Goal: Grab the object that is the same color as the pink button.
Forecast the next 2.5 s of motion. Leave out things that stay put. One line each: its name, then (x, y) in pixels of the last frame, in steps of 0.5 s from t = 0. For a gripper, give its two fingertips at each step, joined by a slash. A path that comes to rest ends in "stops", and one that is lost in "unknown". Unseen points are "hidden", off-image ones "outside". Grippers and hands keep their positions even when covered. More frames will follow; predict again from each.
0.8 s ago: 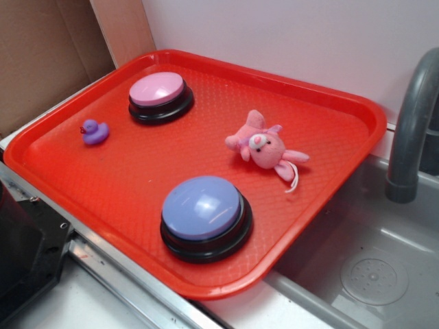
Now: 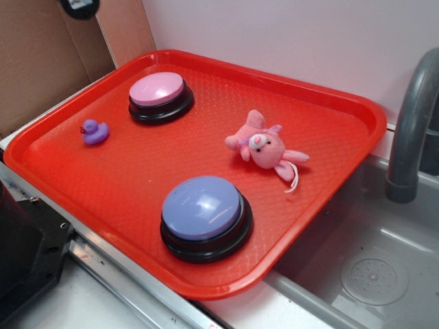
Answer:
pink plush bunny: (263, 146) (263, 146) (263, 146) (264, 143) (264, 138) (256, 134)
robot's right gripper: outside/(94, 15) (187, 39)/(171, 68) (246, 72)/(222, 106) (263, 116)/(242, 150) (255, 141)/(238, 171) (248, 158)/(239, 182)

